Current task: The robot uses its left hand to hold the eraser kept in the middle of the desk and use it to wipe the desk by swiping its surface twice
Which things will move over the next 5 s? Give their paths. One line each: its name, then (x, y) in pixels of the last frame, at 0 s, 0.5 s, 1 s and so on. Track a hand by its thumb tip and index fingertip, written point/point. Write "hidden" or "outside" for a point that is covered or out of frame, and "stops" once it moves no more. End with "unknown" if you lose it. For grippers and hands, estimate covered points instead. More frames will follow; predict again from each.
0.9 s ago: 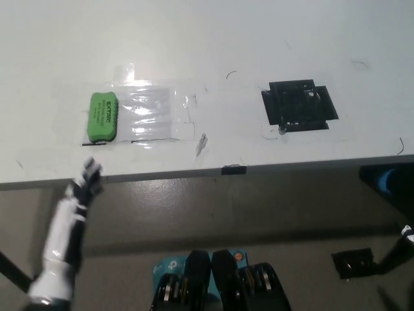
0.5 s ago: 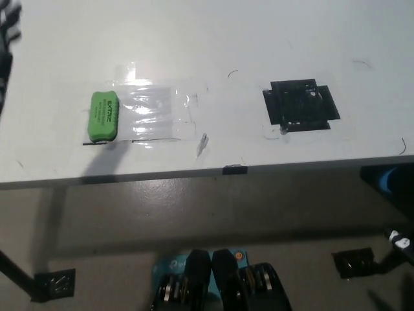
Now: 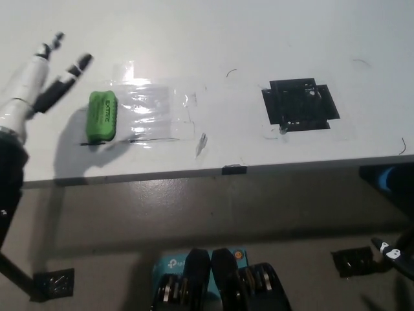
green eraser: (102, 117) (102, 117) (102, 116) (115, 119) (133, 125) (140, 124) (179, 117) (272, 133) (283, 133) (246, 122) (172, 117)
left robot hand: (89, 56)/(61, 34) (138, 123)/(102, 93) (129, 142)/(97, 102) (139, 139)/(109, 107) (145, 138)/(129, 112) (148, 137)/(137, 111) (184, 133)/(177, 106) (276, 150)/(271, 122) (285, 149)/(282, 123) (264, 150)/(243, 111) (201, 144)/(169, 105)
right robot hand: (373, 240)/(413, 230) (369, 240)/(413, 230) (368, 237)/(413, 228) (372, 234)/(413, 225) (372, 227)/(413, 215) (365, 220)/(413, 204) (353, 207)/(408, 170) (393, 181)/(413, 168) (395, 181)/(413, 168) (395, 192)/(413, 181) (398, 198)/(413, 188)

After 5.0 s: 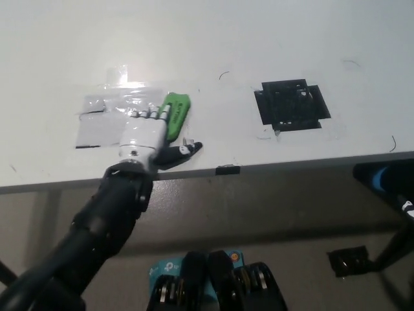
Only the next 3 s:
green eraser: (172, 117) (110, 120) (93, 123) (90, 124) (90, 123) (91, 124) (94, 124)
left robot hand: (201, 144)/(169, 105) (144, 141)/(105, 108) (129, 143)/(88, 111) (101, 118)/(62, 98) (35, 25)/(12, 22) (53, 109)/(54, 119) (85, 206)/(92, 214)

